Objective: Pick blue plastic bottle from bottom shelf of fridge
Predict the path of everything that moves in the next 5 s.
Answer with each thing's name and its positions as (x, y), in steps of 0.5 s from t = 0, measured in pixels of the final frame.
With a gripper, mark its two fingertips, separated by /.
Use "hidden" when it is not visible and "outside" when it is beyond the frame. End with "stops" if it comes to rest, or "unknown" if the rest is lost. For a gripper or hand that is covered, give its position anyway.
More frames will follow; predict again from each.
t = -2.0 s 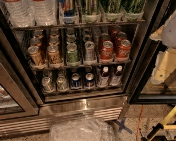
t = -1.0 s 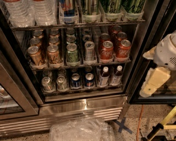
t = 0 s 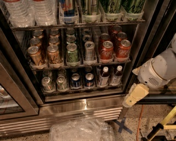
robot gripper: (125, 105)/(133, 71) (116, 111)/(128, 79) (107, 118)/(123, 89) (101, 121)/(120, 95) (97, 123)/(119, 98) (95, 118)/(120, 95) (92, 115)/(118, 93) (96, 108)/(124, 89) (104, 100)/(135, 85) (110, 96)/(143, 84) (111, 102)/(145, 91)

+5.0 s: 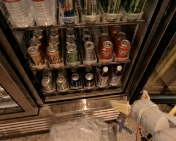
robot gripper: (111, 102)/(145, 91) (97, 108)/(130, 95) (88, 104)/(120, 94) (87, 104)/(119, 94) (86, 102)/(117, 93) (84, 103)/(115, 93) (81, 103)/(111, 91) (81, 102)/(109, 91) (81, 99)/(109, 90) (84, 95)/(111, 88) (84, 93)/(111, 86)

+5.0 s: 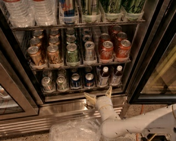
robot gripper: (84, 93)/(111, 86) (87, 89)/(109, 83) (93, 85)/(107, 81) (95, 83)/(106, 80) (97, 82)/(107, 79) (97, 82)/(108, 79) (97, 82)/(109, 79) (97, 80)/(109, 78) (96, 79)/(109, 77) (96, 77)/(109, 76) (97, 77)/(109, 76)

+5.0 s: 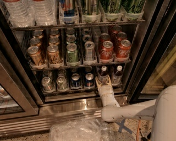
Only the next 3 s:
blue-labelled plastic bottle: (103, 76) (102, 77) (102, 77) (101, 76) (100, 78) (100, 80) (101, 82)
robot gripper: (97, 77)/(109, 76) (96, 78)/(108, 76) (95, 77)/(108, 75) (94, 74)/(107, 73) (93, 77)/(107, 75) (92, 81)/(107, 76) (93, 83)/(108, 77)

